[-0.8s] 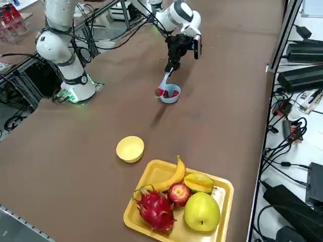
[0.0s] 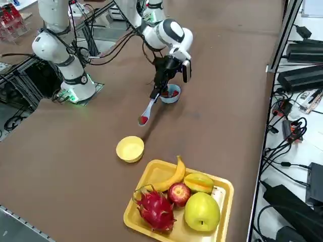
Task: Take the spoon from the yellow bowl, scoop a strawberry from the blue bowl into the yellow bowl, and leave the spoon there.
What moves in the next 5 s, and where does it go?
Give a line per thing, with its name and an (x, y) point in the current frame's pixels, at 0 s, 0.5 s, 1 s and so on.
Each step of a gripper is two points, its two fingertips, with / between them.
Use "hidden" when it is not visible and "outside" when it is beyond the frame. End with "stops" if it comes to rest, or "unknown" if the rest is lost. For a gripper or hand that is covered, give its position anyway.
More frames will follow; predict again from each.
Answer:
light blue plastic spoon: (147, 113) (141, 122) (136, 131) (134, 136) (135, 138) (135, 139) (135, 141) (136, 144) (137, 147) stops
red strawberry: (143, 120) (137, 128) (132, 137) (130, 143) (131, 147) stops
gripper: (152, 99)/(153, 101) (145, 113)/(145, 114) (142, 121)/(142, 122) (142, 126)/(142, 126) (145, 127)/(144, 127) (146, 128)/(145, 127) (145, 132)/(145, 131) (145, 137)/(145, 137) (151, 133)/(151, 134) (160, 116)/(161, 115) (164, 91)/(167, 89)

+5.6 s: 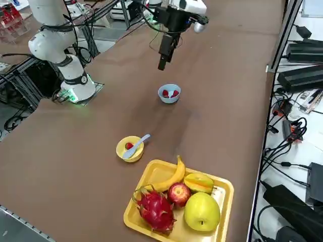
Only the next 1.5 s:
gripper: (161, 69)/(168, 62) (157, 58)/(168, 45) (162, 38)/(172, 26) (160, 34)/(170, 22)

